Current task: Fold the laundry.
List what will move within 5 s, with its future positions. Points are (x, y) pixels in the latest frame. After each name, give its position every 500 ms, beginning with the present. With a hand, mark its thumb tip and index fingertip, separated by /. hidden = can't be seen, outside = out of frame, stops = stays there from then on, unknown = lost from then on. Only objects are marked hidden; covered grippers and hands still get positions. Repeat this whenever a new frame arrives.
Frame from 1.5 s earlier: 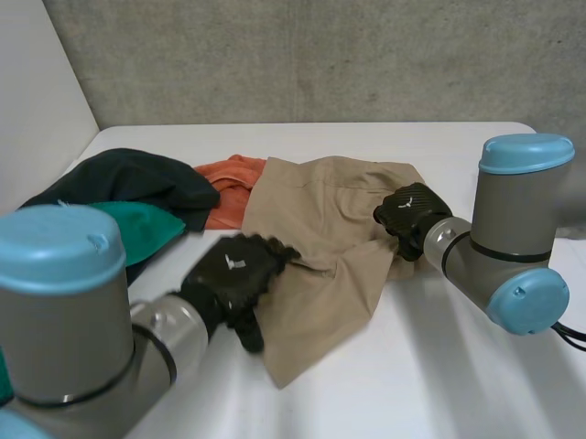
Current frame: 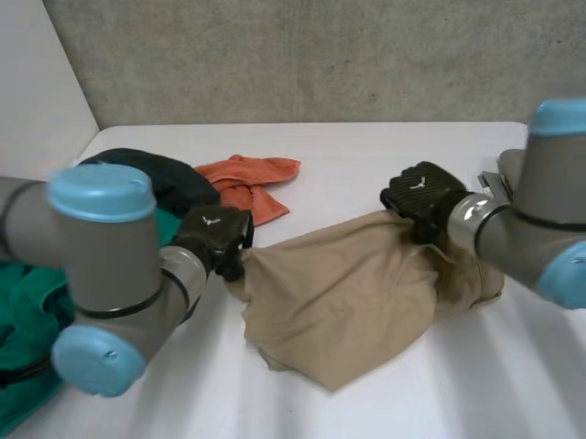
khaki shorts: (359, 293) (360, 289) (360, 292) (353, 171) (373, 84) (345, 256) (337, 297) (332, 299) stops
left robot hand: (234, 276)/(246, 249) (244, 323)/(285, 219) (265, 331)/(285, 286) (233, 132)/(245, 111) (219, 117)/(231, 92) (232, 339)/(252, 306) (243, 331)/(283, 268) (287, 274)/(329, 219) (304, 242)/(345, 205) (290, 244)/(324, 213) (281, 242)/(330, 196)
right robot hand: (417, 238)/(386, 207) (497, 245)/(451, 165) (475, 281)/(451, 241) (472, 130)/(455, 113) (484, 88)/(469, 71) (468, 306)/(445, 287) (476, 321)/(453, 303) (458, 318)/(436, 301) (448, 325)/(428, 307) stops

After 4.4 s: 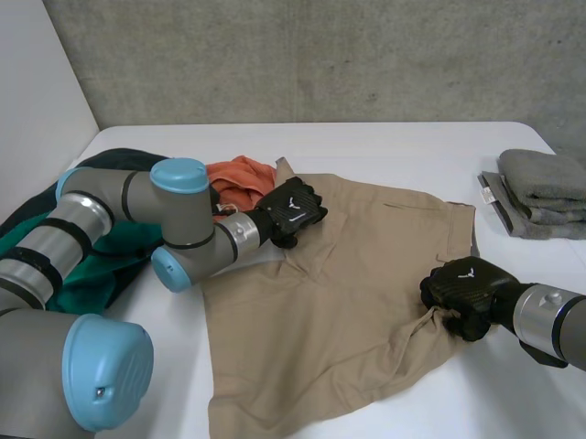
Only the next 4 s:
khaki shorts: (332, 301) (332, 301) (332, 301) (335, 287) (336, 281) (331, 279) (328, 273) stops
left robot hand: (292, 244)/(323, 216) (283, 242)/(328, 200) (300, 262)/(353, 225) (259, 246)/(291, 213) (263, 231)/(295, 188) (240, 233)/(263, 203) (216, 244)/(234, 192) (226, 418)/(258, 342) (229, 404)/(254, 364)
right robot hand: (448, 324)/(428, 306) (448, 322)/(428, 305) (450, 320)/(430, 303) (446, 325)/(428, 307) (446, 324)/(427, 307) (450, 321)/(431, 305) (451, 306)/(434, 288) (443, 293)/(429, 273) (451, 301)/(435, 281)

